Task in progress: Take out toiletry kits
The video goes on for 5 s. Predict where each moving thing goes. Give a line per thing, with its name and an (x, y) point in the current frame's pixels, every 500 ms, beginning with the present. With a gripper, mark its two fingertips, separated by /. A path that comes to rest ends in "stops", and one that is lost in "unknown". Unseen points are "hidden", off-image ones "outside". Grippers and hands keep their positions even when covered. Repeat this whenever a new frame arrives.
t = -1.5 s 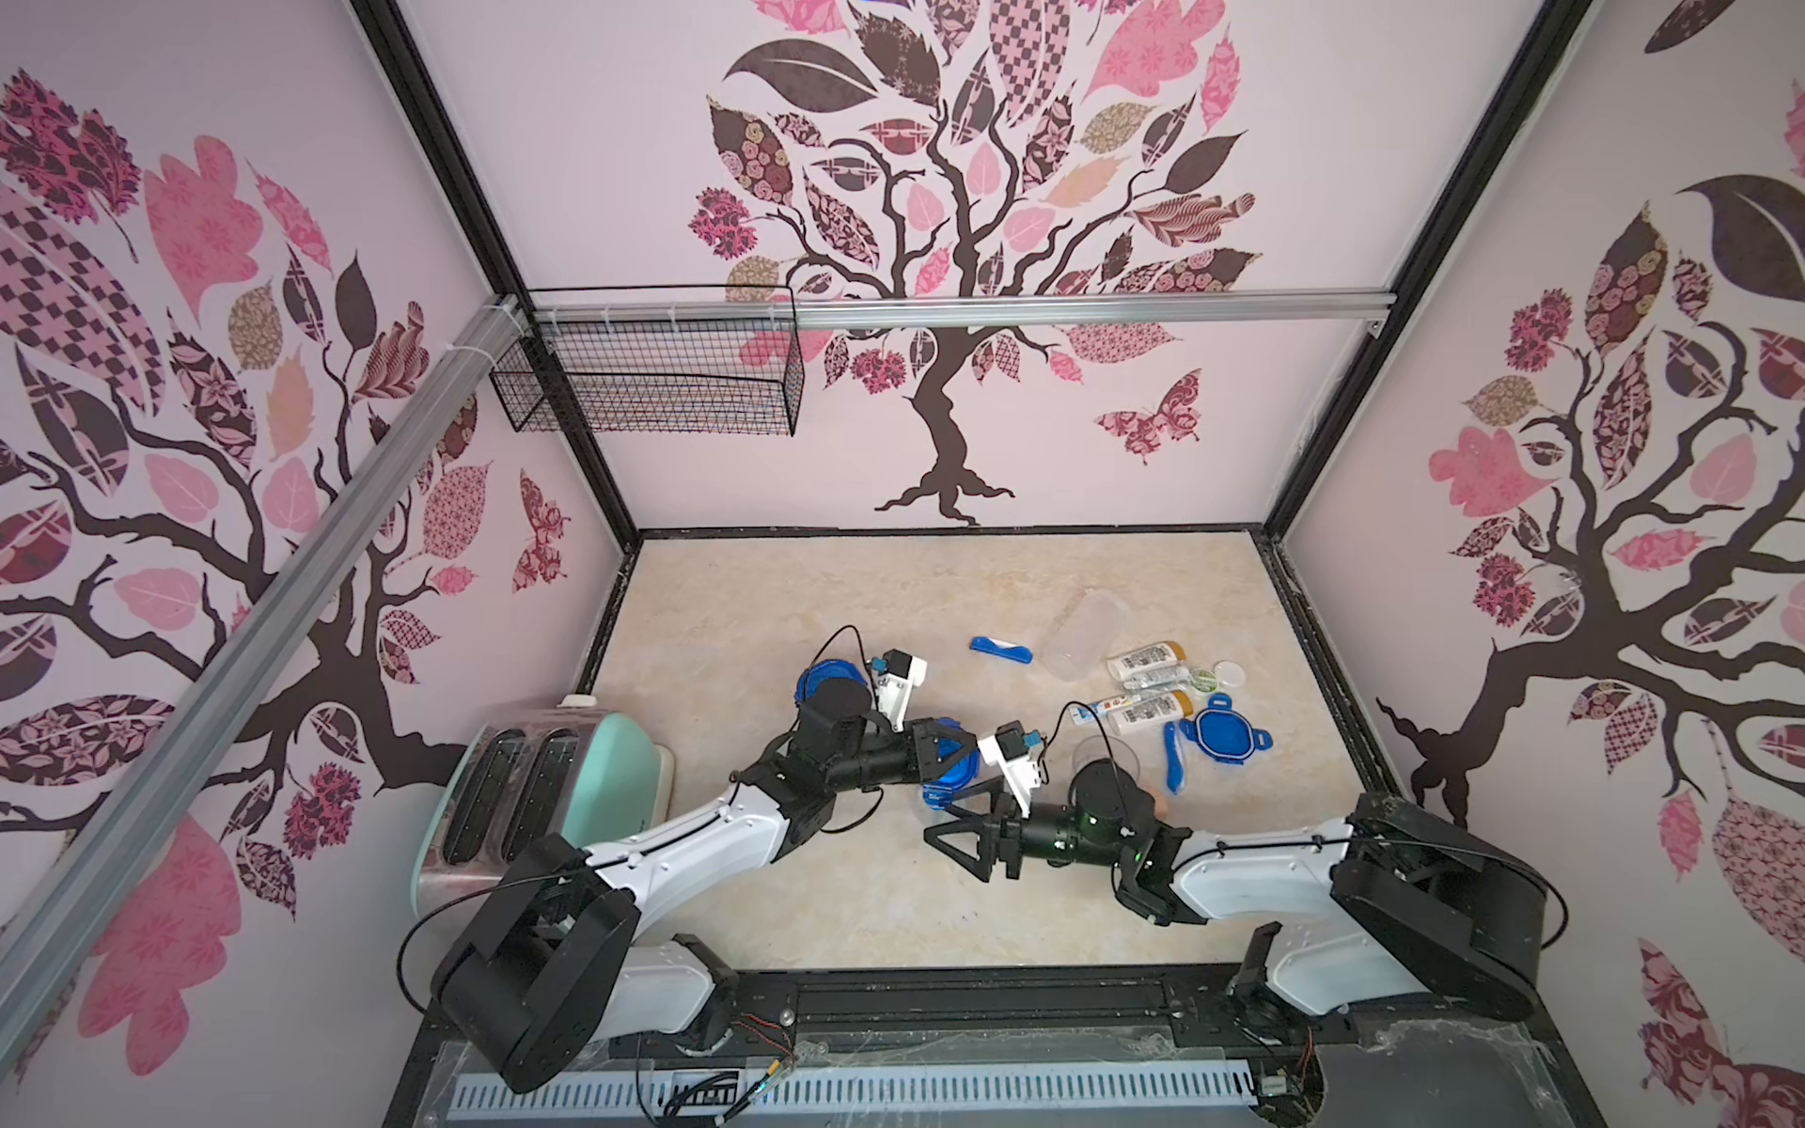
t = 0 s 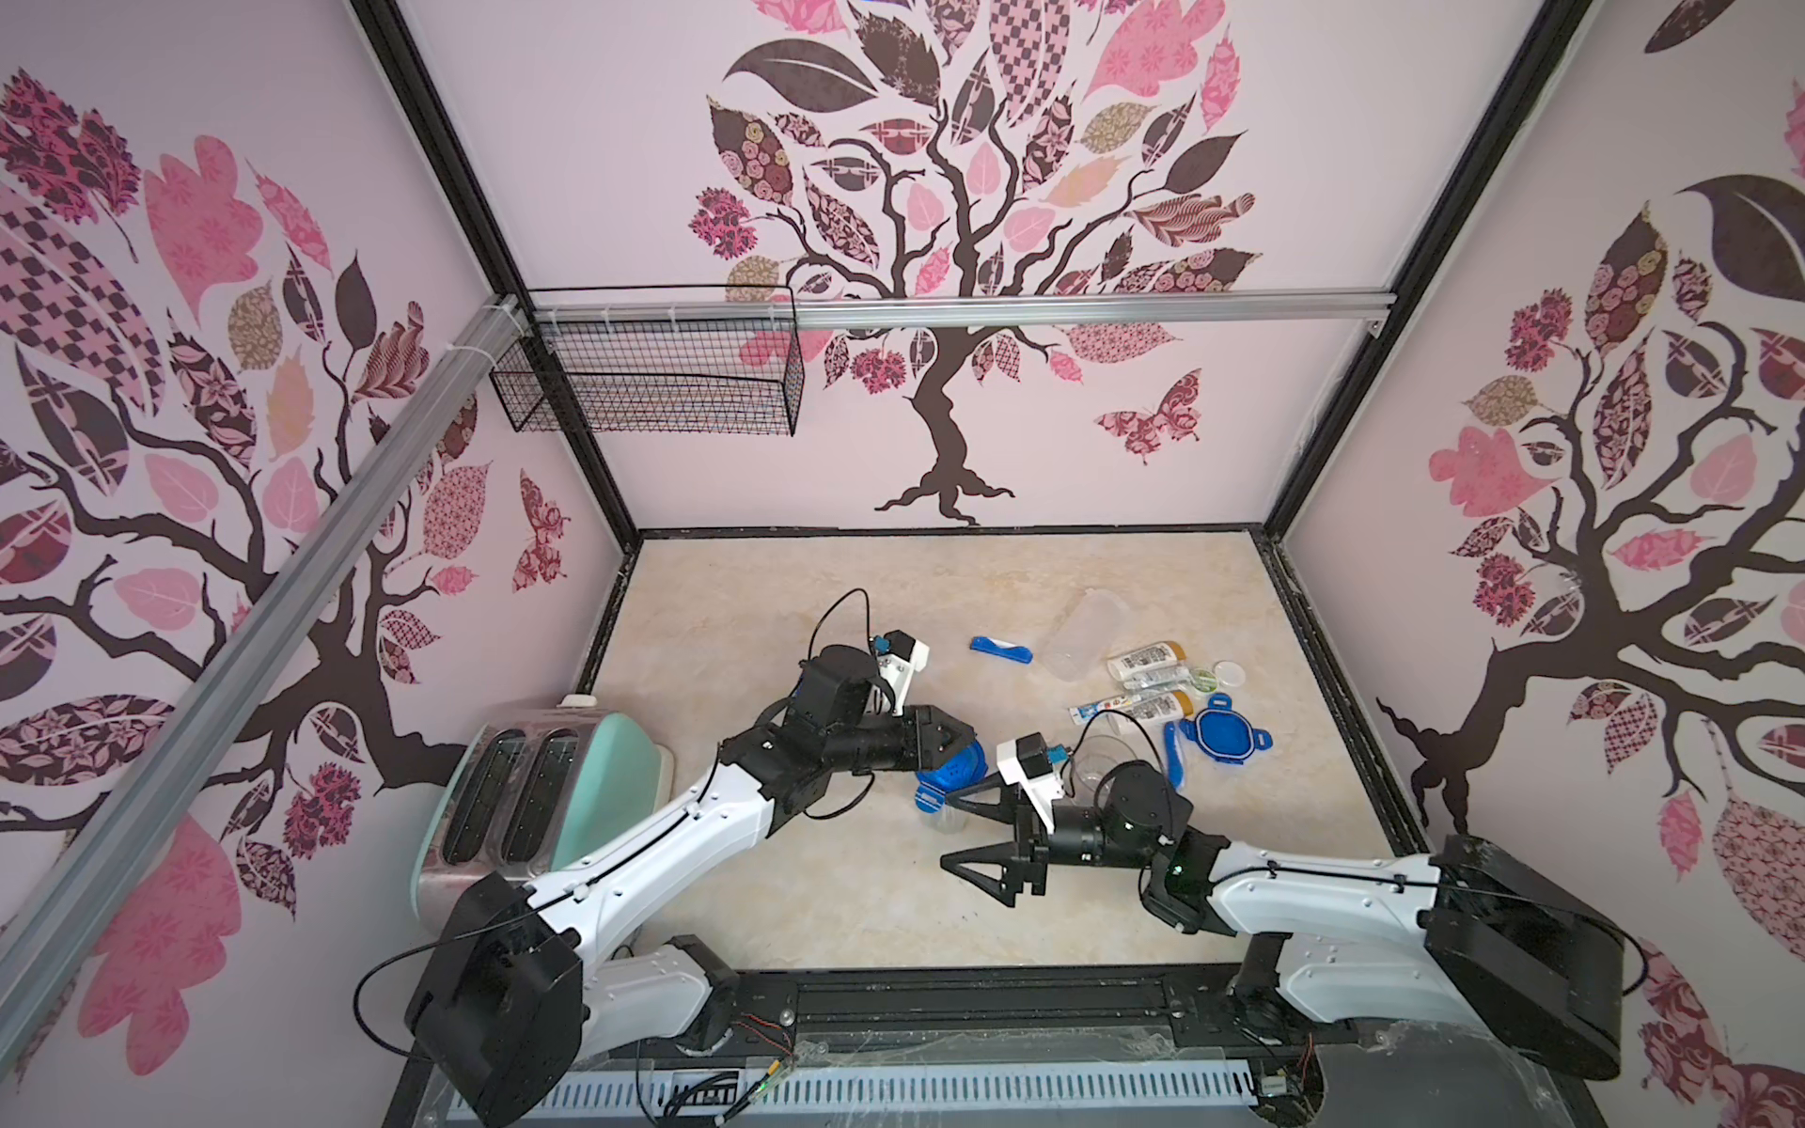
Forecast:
blue clip-on lid: (948, 761) (946, 761) (945, 761) (945, 761) (945, 761) (945, 761) (947, 761) (948, 761) (948, 761) (959, 766) (966, 796)
robot's left gripper: (958, 734)/(973, 734) (920, 711)/(944, 712) (853, 729)/(890, 724) (849, 741)/(890, 734) (842, 752)/(886, 742) (895, 757)/(925, 744) (912, 748)/(932, 740) (911, 744)/(923, 740) (915, 741)/(918, 739) (938, 740)/(940, 740) (953, 748)/(954, 749)

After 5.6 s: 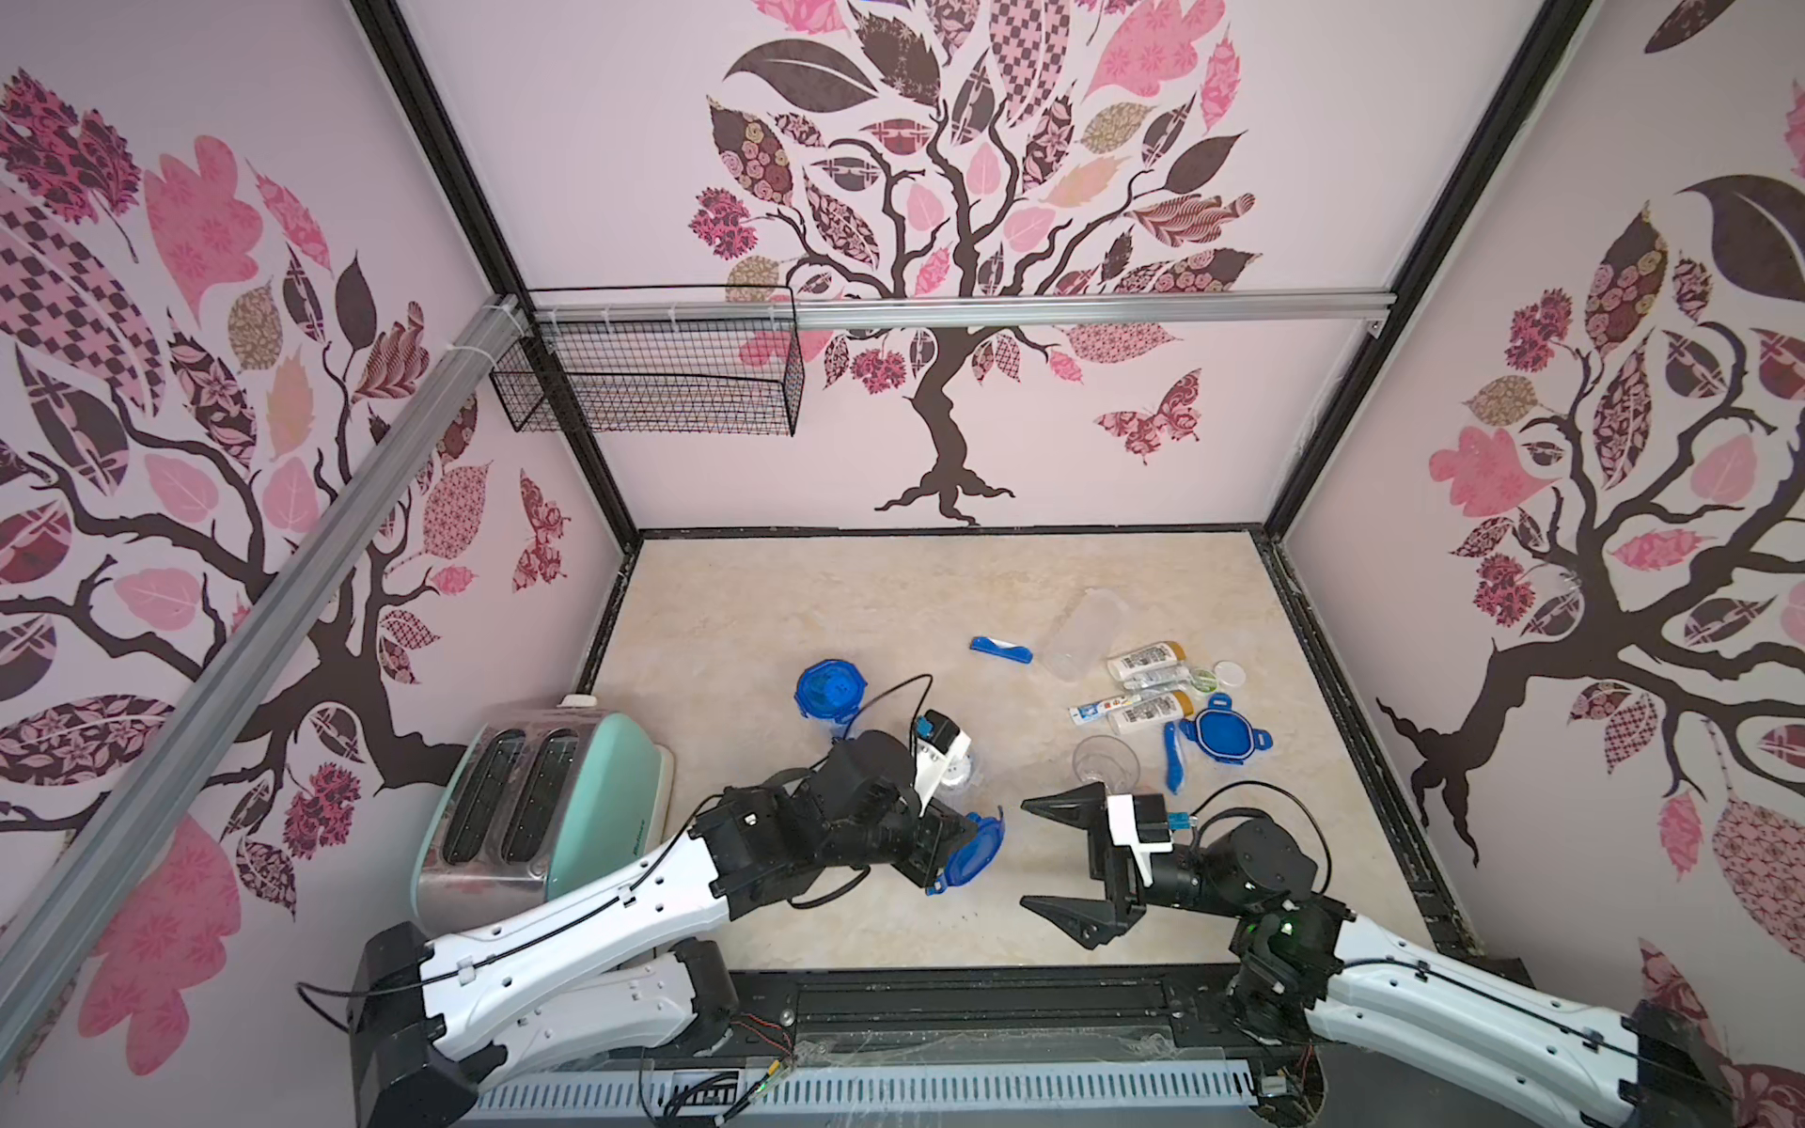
blue clip-on lid: (965, 849) hidden hidden (933, 882) stops
robot's left gripper: (972, 830)/(973, 831) (944, 863)/(947, 864) (972, 872)/(981, 878) (966, 861)/(997, 882) (859, 759)/(900, 768) (784, 768)/(831, 778) (782, 770)/(829, 782) (786, 772)/(833, 784) stops
robot's right gripper: (1020, 898)/(1022, 807) (1035, 812)/(1076, 750) (1042, 789)/(1094, 739) (1043, 788)/(1096, 739) (1004, 817)/(1046, 758) (958, 836)/(991, 783) (940, 822)/(978, 777) (925, 806)/(967, 762) stops

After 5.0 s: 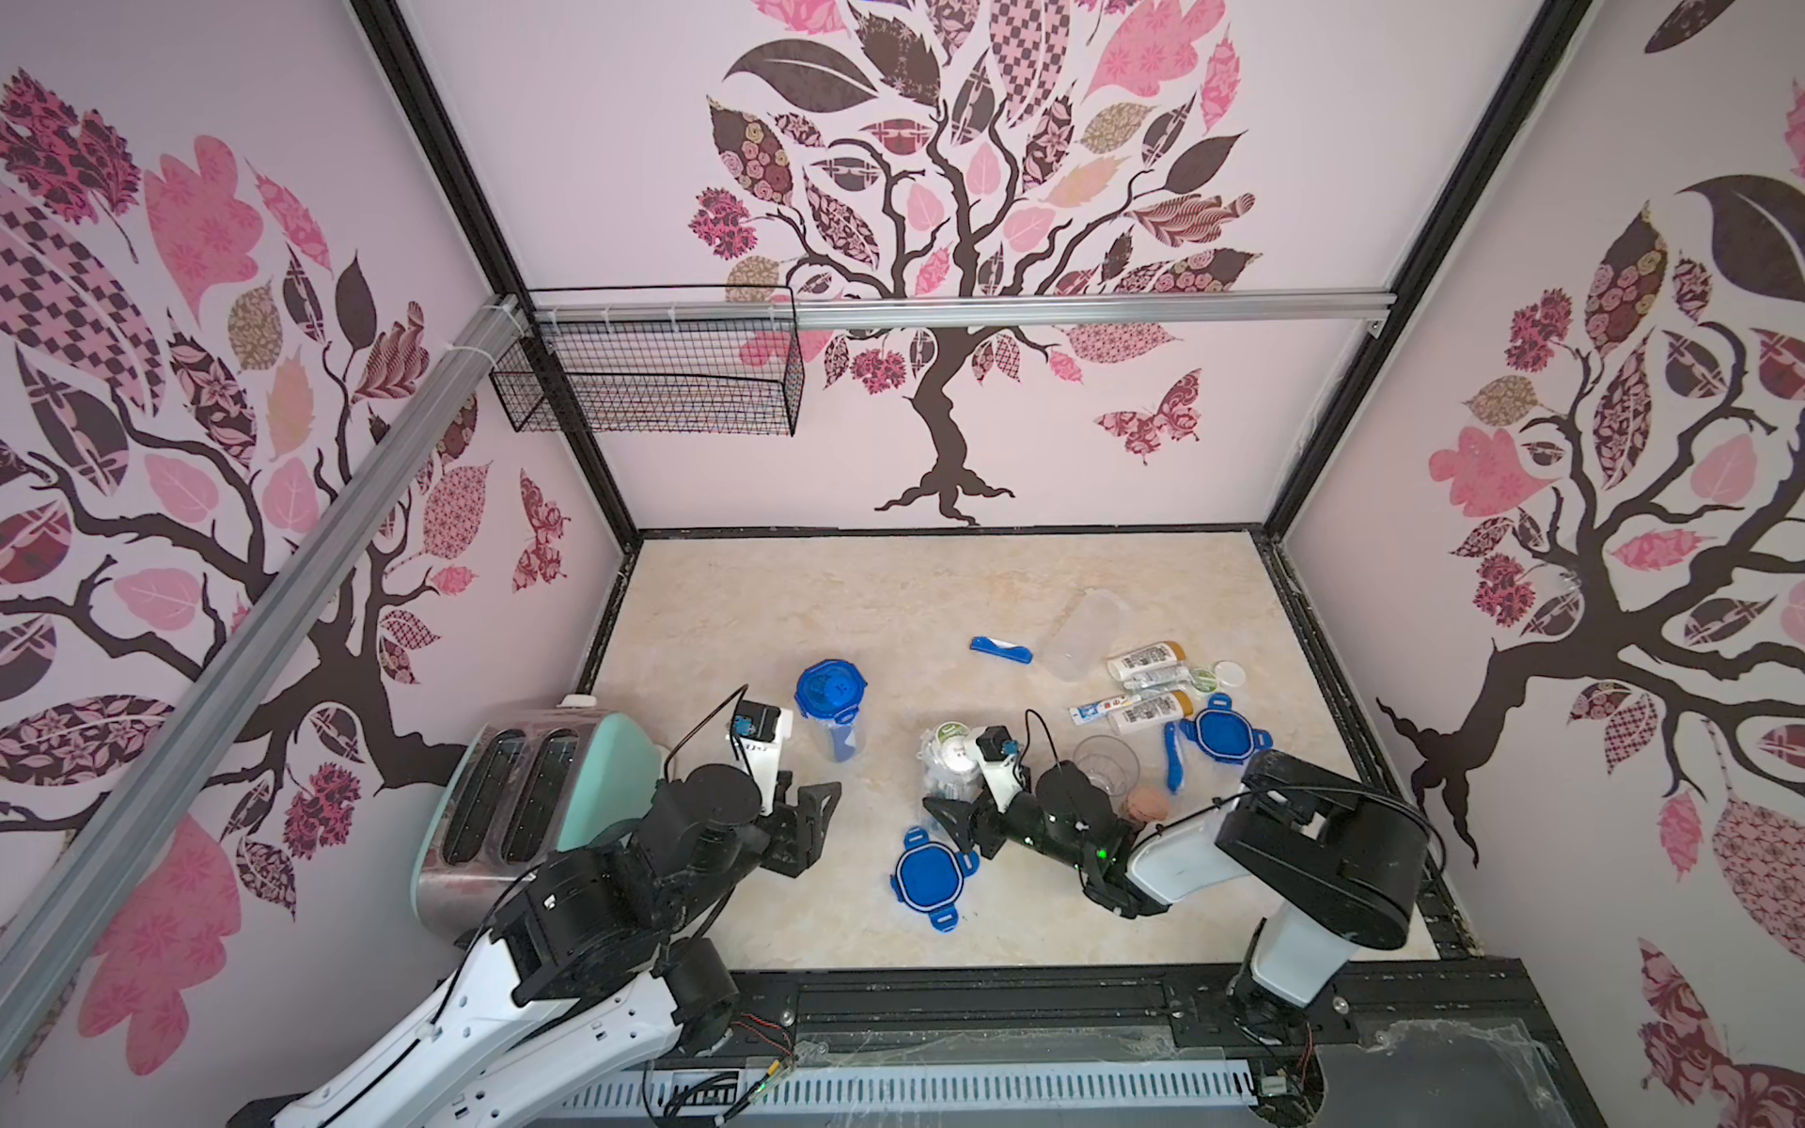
clear plastic container: (951, 775) (941, 803) (937, 809) (933, 803) (928, 795) (923, 793) (921, 790) (919, 787) (917, 785) stops
small white toiletry bottles and tubes: (953, 761) (942, 788) (937, 800) (933, 796) (928, 790) (926, 787) (924, 783) (923, 778) (922, 774) hidden hidden
robot's left gripper: (795, 777)/(841, 790) (797, 778)/(843, 791) (827, 774)/(873, 788) (853, 791)/(903, 805) (872, 820)/(925, 838) (889, 823)/(941, 839) (891, 821)/(934, 832) (872, 826)/(917, 837) (868, 826)/(915, 838) (871, 810)/(919, 822) (881, 790)/(930, 801)
robot's right gripper: (925, 801)/(956, 768) (918, 819)/(949, 798) (913, 821)/(944, 820) (909, 799)/(935, 815) (905, 788)/(926, 813) (904, 783)/(923, 813) (902, 775)/(924, 814) (906, 787)/(935, 823) (919, 785)/(958, 808) (919, 762)/(964, 773) (942, 727)/(992, 721)

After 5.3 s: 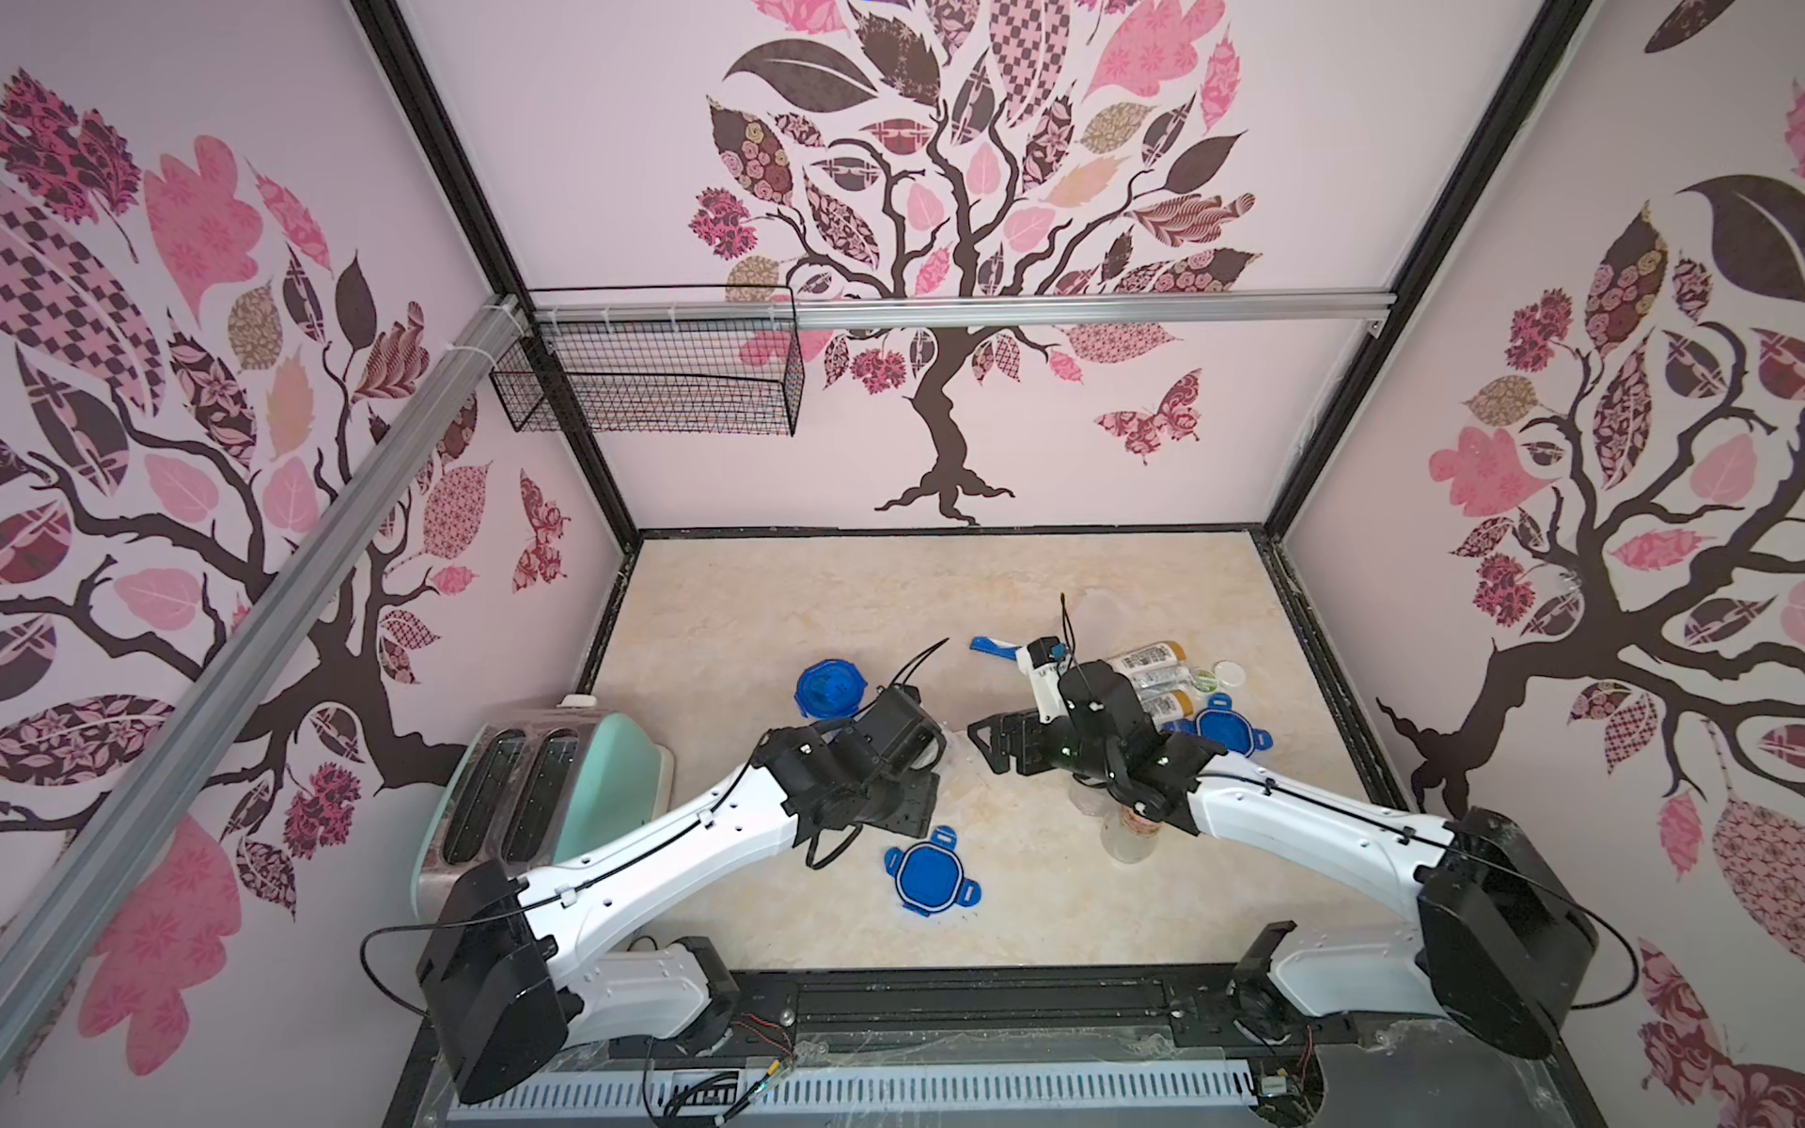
clear plastic container: (914, 767) (934, 761) (945, 747) (951, 713) (956, 699) (948, 702) (953, 699) (946, 710) (939, 721) hidden hidden
small white toiletry bottles and tubes: hidden (945, 756) (956, 742) (967, 702) (973, 685) (967, 694) (973, 697) (973, 704) stops
robot's left gripper: (881, 788)/(930, 801) (879, 784)/(926, 796) (884, 770)/(931, 783) (897, 741)/(943, 751) (902, 733)/(949, 742) (892, 762)/(939, 771) (906, 754)/(952, 762) (898, 771)/(946, 780) (894, 787)/(941, 799) (899, 719)/(947, 724) (922, 624)/(966, 623)
robot's right gripper: (970, 730)/(1021, 719) (1005, 731)/(1055, 719) stops

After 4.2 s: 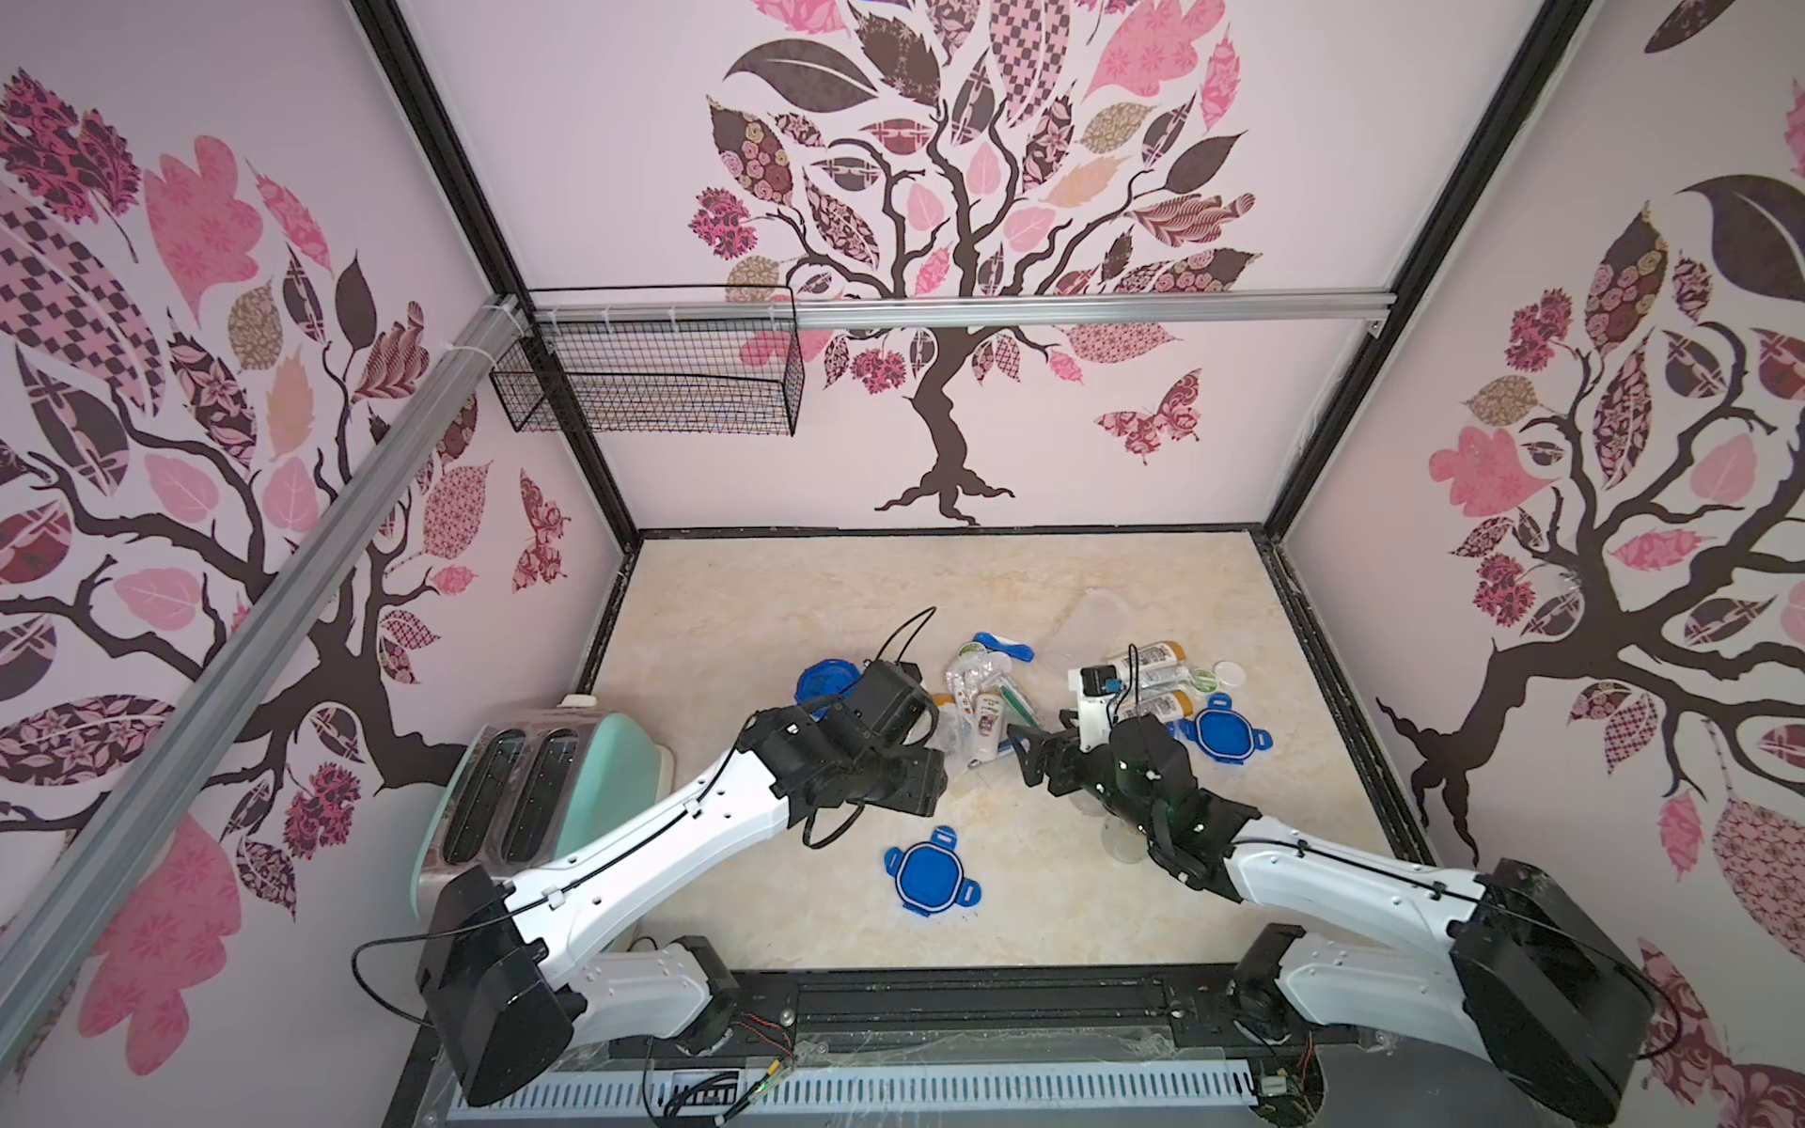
clear plastic container: (936, 725) hidden hidden hidden hidden hidden (925, 606) stops
robot's left gripper: (892, 772)/(940, 782) (908, 675)/(955, 677) (915, 612)/(957, 611) (902, 608)/(942, 606) (906, 616)/(946, 612) (901, 645)/(946, 642) (897, 631)/(949, 626) (880, 606)/(935, 601) (763, 647)/(822, 629) (755, 658)/(798, 630) (786, 686)/(819, 664)
robot's right gripper: (1009, 728)/(1060, 715) (1014, 724)/(1066, 713) (1014, 724)/(1066, 713) (1013, 725)/(1065, 713) (1008, 732)/(1060, 719) (1006, 734)/(1058, 720) (1004, 735)/(1057, 721) (1003, 733)/(1056, 717) (993, 737)/(1042, 714) (910, 750)/(951, 717) (852, 761)/(881, 733)

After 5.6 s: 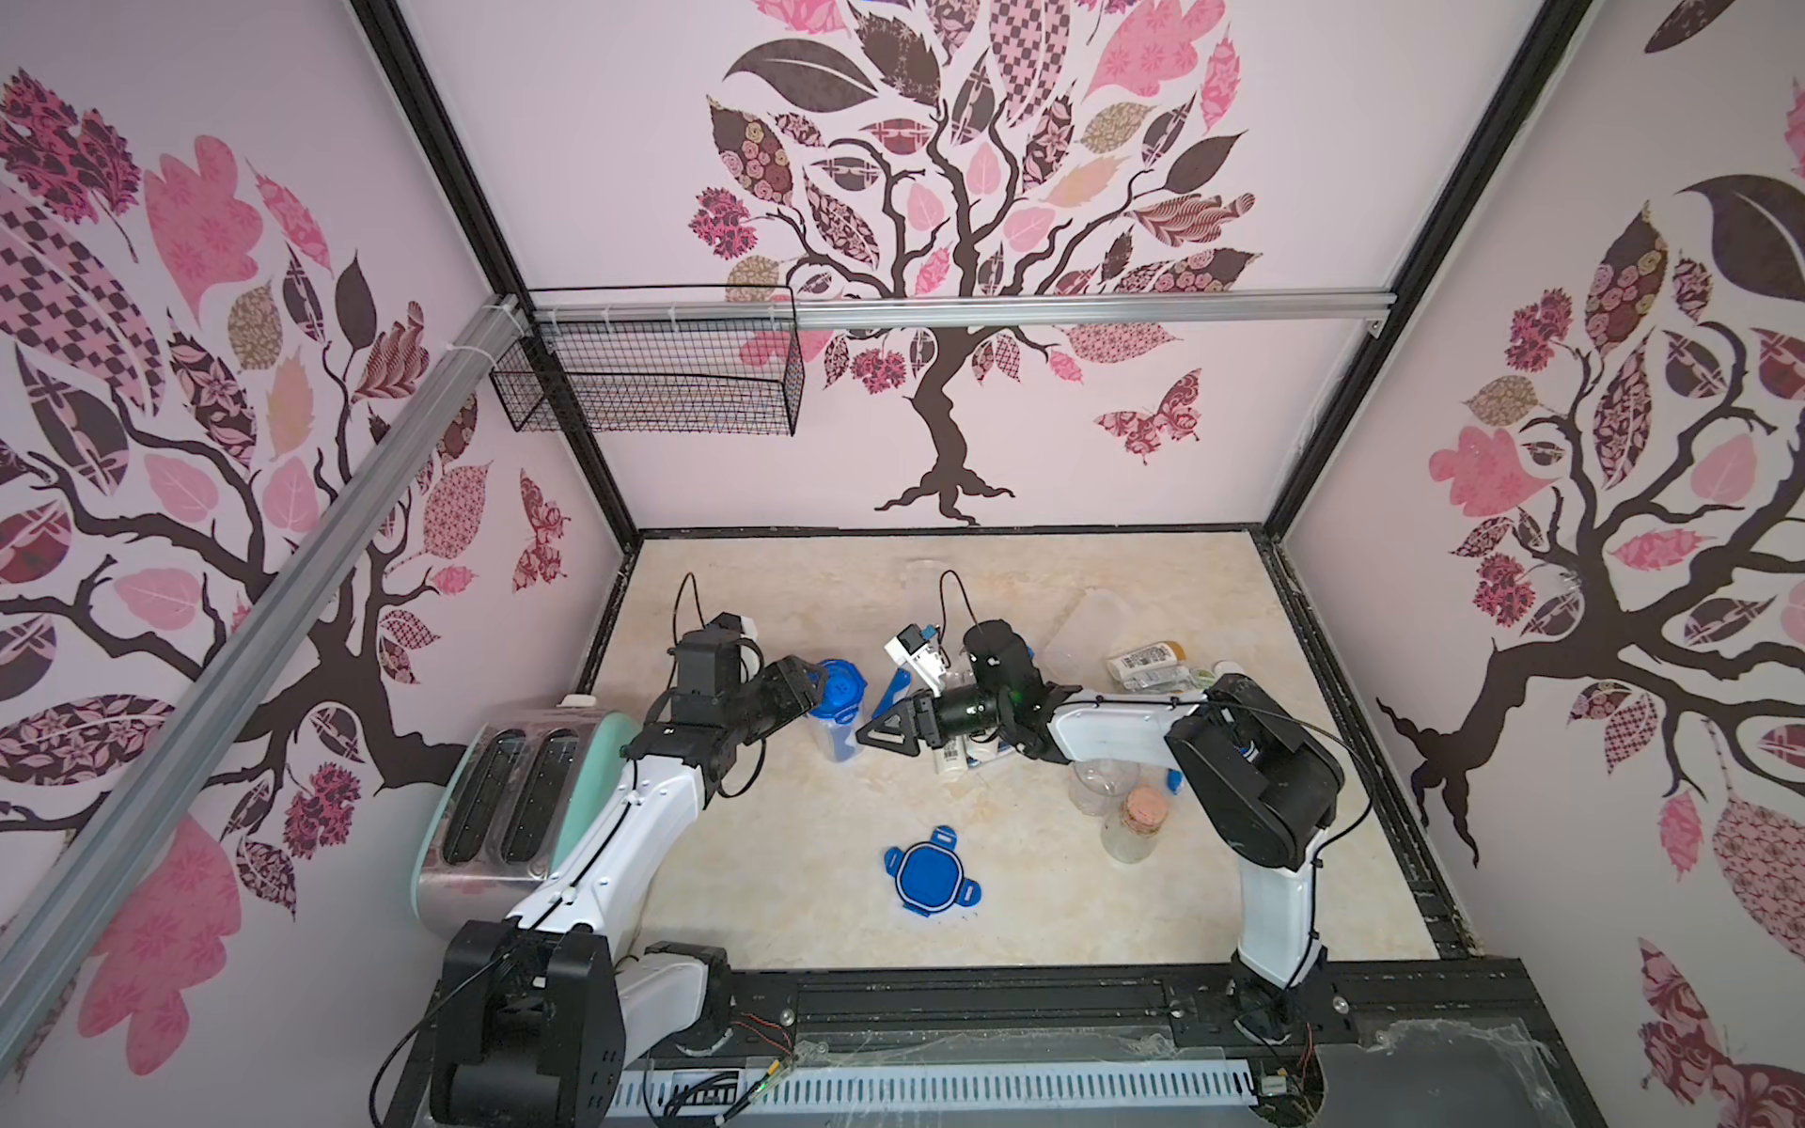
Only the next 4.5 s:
clear container with blue lid: (835, 708) (835, 706) (833, 703) (832, 702) (833, 703) (835, 705) (838, 718) (841, 729) (840, 733) (835, 747)
robot's right gripper: (856, 739)/(873, 729) (843, 732)/(856, 723) (837, 725)/(848, 721) (829, 724)/(842, 722) (826, 724)/(839, 723) (825, 729)/(837, 727) (817, 748)/(819, 734) (836, 777)/(841, 756) (854, 779)/(862, 754) (864, 787)/(873, 763)

